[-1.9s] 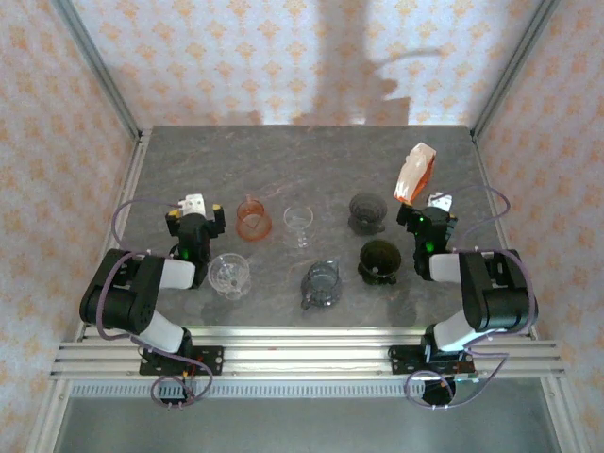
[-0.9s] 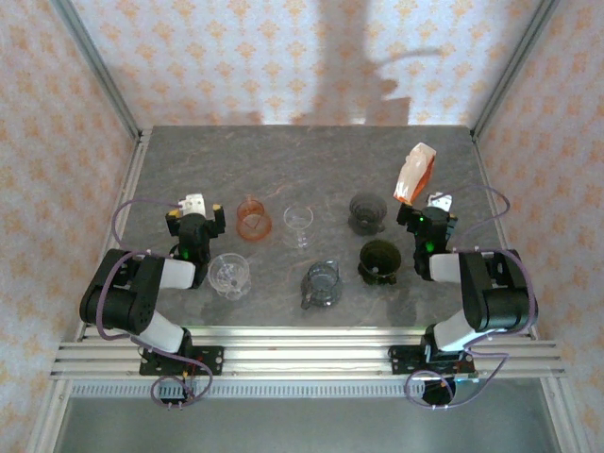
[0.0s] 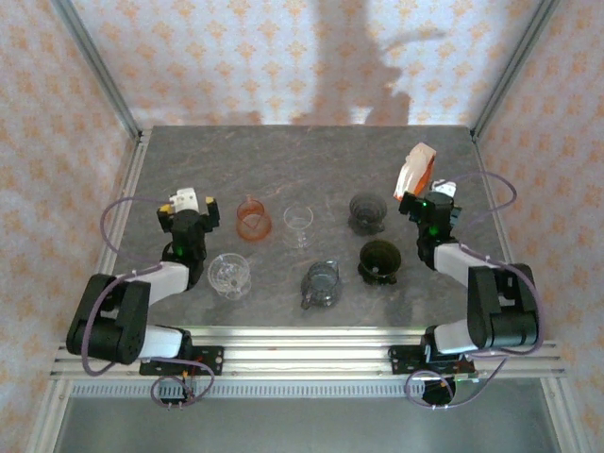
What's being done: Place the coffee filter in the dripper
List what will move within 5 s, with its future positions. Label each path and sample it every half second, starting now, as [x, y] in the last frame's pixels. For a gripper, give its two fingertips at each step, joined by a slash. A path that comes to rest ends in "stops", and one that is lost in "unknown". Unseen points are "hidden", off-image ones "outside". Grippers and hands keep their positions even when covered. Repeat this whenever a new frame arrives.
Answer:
smoky grey dripper: [367, 213] [367, 213] [366, 213] [365, 212] [361, 216] [346, 236] [331, 256] [324, 262] [324, 263] stops
robot's left gripper: [170, 206]/[205, 200] [159, 199]/[185, 177] [179, 206]/[197, 183] [216, 222]/[233, 209] [231, 235]/[250, 222] [227, 239]/[247, 225] [228, 240]/[248, 226] stops
robot's right gripper: [413, 195]/[445, 205] [438, 184]/[463, 209] [386, 205]/[409, 217] [380, 211]/[389, 215] [381, 210]/[381, 210] [372, 205]/[372, 205] [351, 250]/[351, 250] [340, 256]/[340, 256] [342, 258]/[342, 258] [336, 259]/[348, 261] [348, 238]/[368, 241]

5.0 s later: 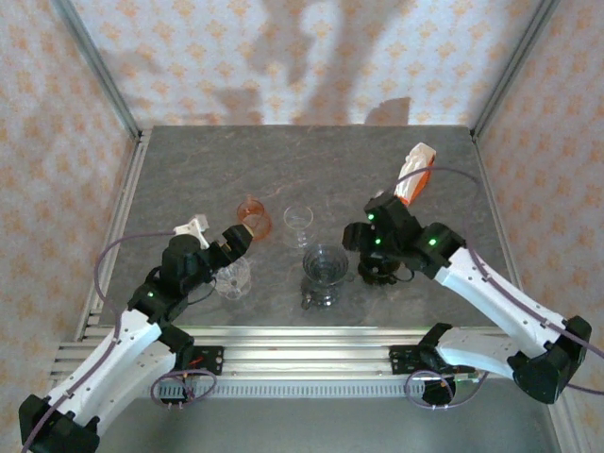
orange and white filter pack: [415, 174] [415, 174] [414, 174] [413, 175] [413, 176] [403, 173] [376, 173] [369, 180] stops
robot's right gripper: [349, 237]/[369, 240] [407, 181]/[422, 190] [415, 182]/[426, 189] [414, 182]/[423, 187] [416, 184]/[420, 185] [412, 182]/[412, 182] [386, 181]/[386, 181] [379, 189]/[385, 189] [382, 192]/[395, 192] [370, 171]/[381, 173] [365, 171]/[374, 173]

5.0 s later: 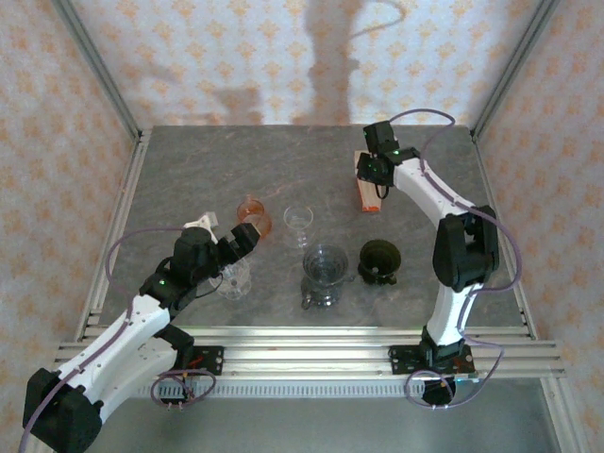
robot's right gripper: [365, 171]/[374, 173] [366, 171]/[373, 173] [368, 171]/[370, 172] [370, 171]/[371, 171] [367, 171]/[373, 172] [366, 168]/[372, 169] [367, 171]/[369, 171] [367, 170]/[371, 170] [370, 169]/[370, 170] [374, 160]/[374, 160] [372, 161]/[375, 162]

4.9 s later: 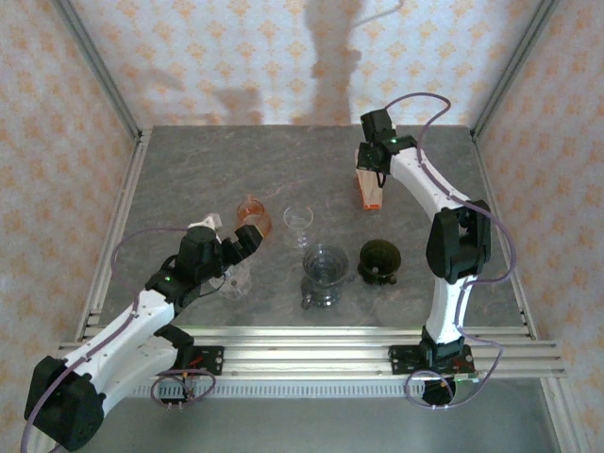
white paper coffee filter: hidden hidden hidden hidden hidden hidden [380, 170] [387, 168] [365, 222] [342, 261] [334, 266]
robot's left gripper: [237, 248]/[259, 233] [239, 249]/[261, 233] [243, 247]/[264, 232] [244, 247]/[265, 232] [244, 246]/[265, 231] [245, 239]/[265, 224] [244, 237]/[264, 222] [249, 225]/[267, 213] [255, 240]/[274, 232] [256, 248]/[277, 240] [256, 248]/[277, 241]
robot's right gripper: [373, 160]/[375, 161] [368, 164]/[376, 165] [368, 163]/[375, 165] [367, 165]/[374, 167] [369, 168]/[370, 168] [371, 166]/[371, 166] [379, 155]/[379, 155] [392, 148]/[392, 148] [367, 212]/[367, 212] [340, 252]/[340, 252] [323, 252]/[323, 252]

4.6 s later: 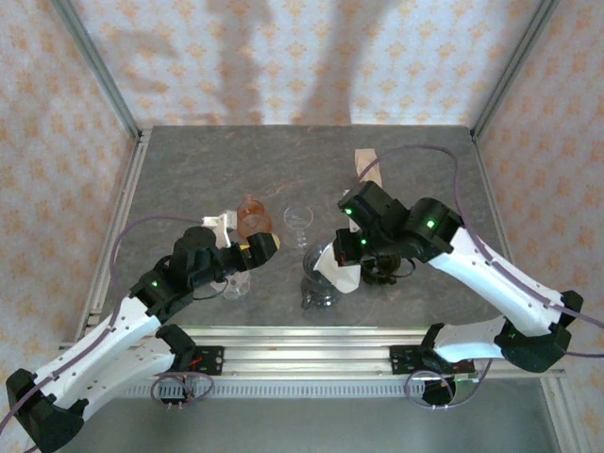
white paper coffee filter: [338, 267] [333, 265] [328, 264] stops
robot's left gripper: [256, 248]/[277, 240] [256, 248]/[278, 241] [258, 248]/[279, 241] [274, 249]/[288, 246] [297, 251]/[312, 256] [297, 255]/[311, 261] [297, 257]/[310, 262] [297, 254]/[316, 257] [299, 255]/[308, 257] [296, 260]/[307, 261] [296, 259]/[307, 261]
robot's right gripper: [339, 253]/[339, 253] [320, 252]/[320, 252] [317, 255]/[317, 255] [318, 244]/[332, 242] [341, 250]/[356, 247] [343, 248]/[356, 245] [340, 249]/[340, 249] [340, 249]/[340, 249] [341, 248]/[341, 248] [336, 248]/[348, 245] [324, 255]/[346, 249]

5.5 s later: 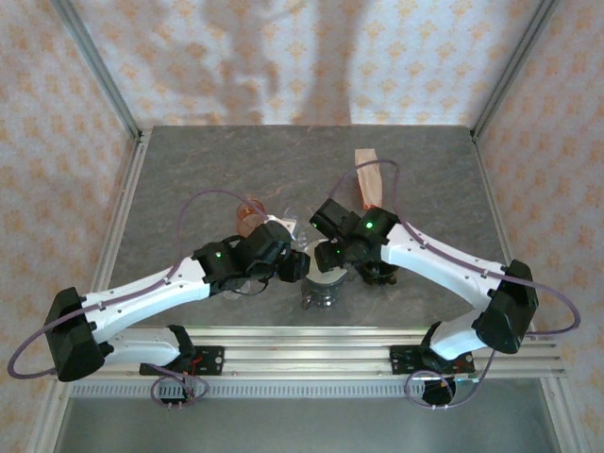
robot's right gripper: [326, 261]/[348, 254] [326, 265]/[348, 258] [327, 268]/[348, 261] [327, 269]/[348, 262] [327, 268]/[348, 261] [332, 257]/[354, 251] [343, 251]/[363, 247] [342, 253]/[361, 250] [346, 254]/[354, 252] stops

